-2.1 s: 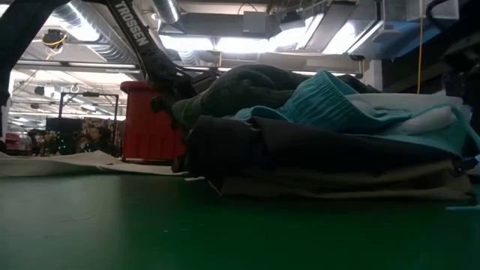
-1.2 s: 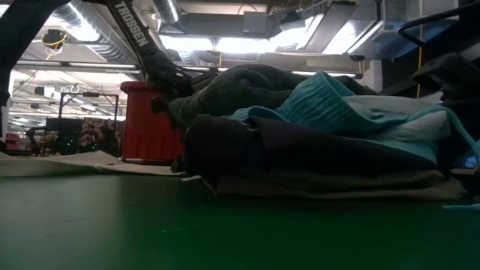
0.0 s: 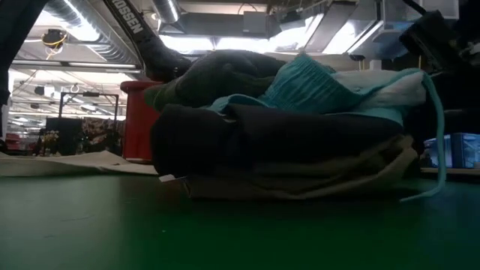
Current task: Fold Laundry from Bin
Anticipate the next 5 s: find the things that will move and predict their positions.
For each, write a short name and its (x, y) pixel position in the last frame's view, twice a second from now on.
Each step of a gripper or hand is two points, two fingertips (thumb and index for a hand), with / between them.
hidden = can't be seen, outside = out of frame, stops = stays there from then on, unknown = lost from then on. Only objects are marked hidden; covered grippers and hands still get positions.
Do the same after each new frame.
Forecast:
stack of folded clothes: (283, 129) (269, 121) (263, 122) (260, 121) (255, 116) (250, 112) (258, 113) (270, 116) (278, 118) (271, 118) (271, 118)
left gripper: (210, 114)/(213, 137) (209, 105)/(212, 127) (209, 106)/(211, 127) (207, 102)/(210, 123) (207, 94)/(210, 115) (208, 86)/(211, 107) (206, 85)/(209, 107) (202, 87)/(205, 109) (198, 89)/(201, 112) (192, 91)/(195, 120) (183, 90)/(183, 138)
right gripper: (371, 119)/(373, 140) (346, 102)/(348, 123) (343, 103)/(345, 124) (343, 101)/(346, 122) (337, 90)/(339, 111) (328, 78)/(332, 99) (340, 89)/(343, 110) (357, 106)/(360, 127) (370, 120)/(373, 141) stops

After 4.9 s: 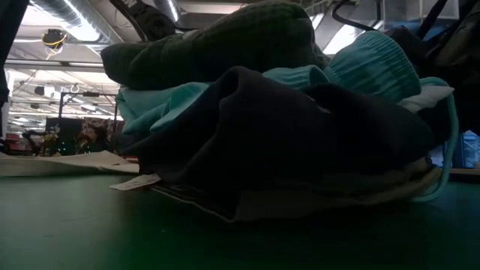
stack of folded clothes: (271, 118) (270, 118) (269, 118) (267, 117) (266, 117) (265, 116) (273, 114) (276, 110) (264, 95) (252, 78) (240, 60)
left gripper: (187, 89)/(187, 133) (161, 103)/(158, 154) (152, 112)/(147, 163) (160, 116)/(155, 165) (165, 124)/(162, 162) (166, 133)/(165, 157) (168, 131)/(167, 150) (168, 126)/(167, 145) (172, 111)/(170, 130) (183, 98)/(181, 116) (193, 84)/(192, 101)
right gripper: (367, 120)/(370, 141) (367, 120)/(370, 141) (367, 119)/(369, 140) (365, 118)/(367, 139) (364, 117)/(366, 138) (363, 116)/(365, 137) (372, 113)/(374, 134) (373, 106)/(376, 128) (354, 85)/(357, 105) (325, 65)/(329, 85) (296, 45)/(300, 64)

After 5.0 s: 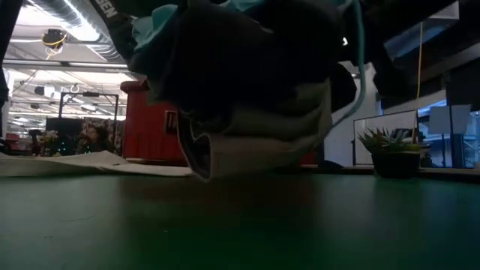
stack of folded clothes: (240, 60) (235, 48) (231, 36) (233, 24) (238, 23) (237, 34) (233, 48) (230, 62) (228, 75) (227, 88) (227, 101)
left gripper: (193, 84)/(192, 101) (202, 71)/(199, 87) (210, 58)/(207, 72) (217, 46)/(214, 60) (219, 41)/(216, 54) (217, 48)/(214, 60) (214, 61)/(211, 72) (211, 74)/(208, 85) (207, 85)/(204, 95) (202, 95)/(199, 105) (197, 105)/(194, 114)
right gripper: (296, 45)/(300, 64) (283, 39)/(287, 57) (269, 34)/(273, 49) (261, 24)/(265, 38) (254, 27)/(258, 39) (249, 39)/(253, 51) (246, 52)/(250, 62) (243, 64)/(247, 74) (242, 75)/(246, 85) (242, 85)/(247, 95) (243, 95)/(247, 105)

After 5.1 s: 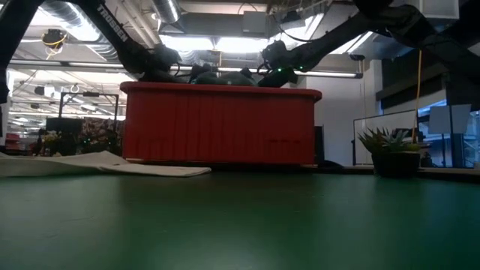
left gripper: (197, 106)/(193, 116) (196, 111)/(192, 119) (195, 115)/(191, 122) (195, 116)/(189, 125) (190, 113)/(179, 125) (188, 105)/(172, 118) (196, 91)/(180, 102) (210, 84)/(194, 93) (209, 91)/(195, 98) (204, 100)/(192, 105) (197, 92)/(187, 96)
right gripper: (243, 97)/(247, 106) (245, 104)/(249, 112) (246, 110)/(251, 118) (247, 114)/(253, 122) (247, 113)/(255, 123) (247, 109)/(260, 121) (243, 93)/(258, 104) (230, 86)/(244, 93) (231, 92)/(243, 98) (235, 100)/(246, 105) (234, 93)/(243, 97)

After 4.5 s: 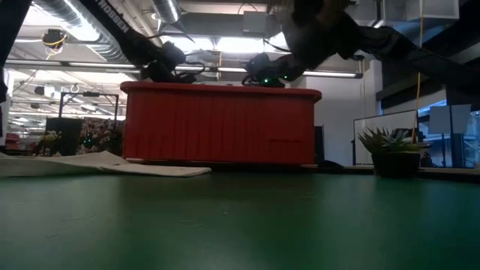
left gripper: (204, 100)/(192, 105) (197, 92)/(187, 96) (195, 76)/(187, 80) (202, 60)/(195, 66) (208, 56)/(202, 62) (211, 55)/(205, 61) (208, 51)/(202, 57) (202, 45)/(197, 50) outside outside (137, 17)/(135, 22)
right gripper: (235, 100)/(246, 105) (234, 93)/(243, 97) (228, 87)/(237, 92) (224, 93)/(232, 97) (230, 105)/(236, 108) (239, 114)/(245, 117) (240, 97)/(244, 100) (236, 69)/(240, 72) outside outside outside
human hand: outside outside outside outside outside (338, 9)/(374, 46) (347, 5)/(381, 42) outside outside outside outside

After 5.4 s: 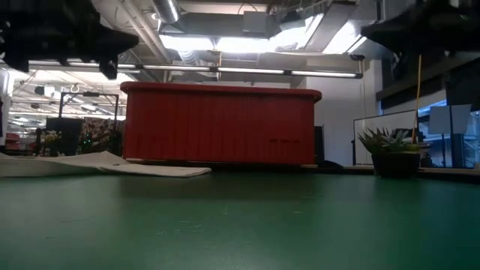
left gripper: (139, 38)/(137, 43) (139, 48)/(138, 53) (139, 54)/(138, 60) (139, 61)/(138, 66) (128, 37)/(127, 42) (111, 7)/(110, 12) (105, 0)/(104, 5) stops
right gripper: (360, 30)/(362, 35) (372, 57)/(373, 62) (372, 66)/(373, 71) (371, 74)/(372, 79) stops

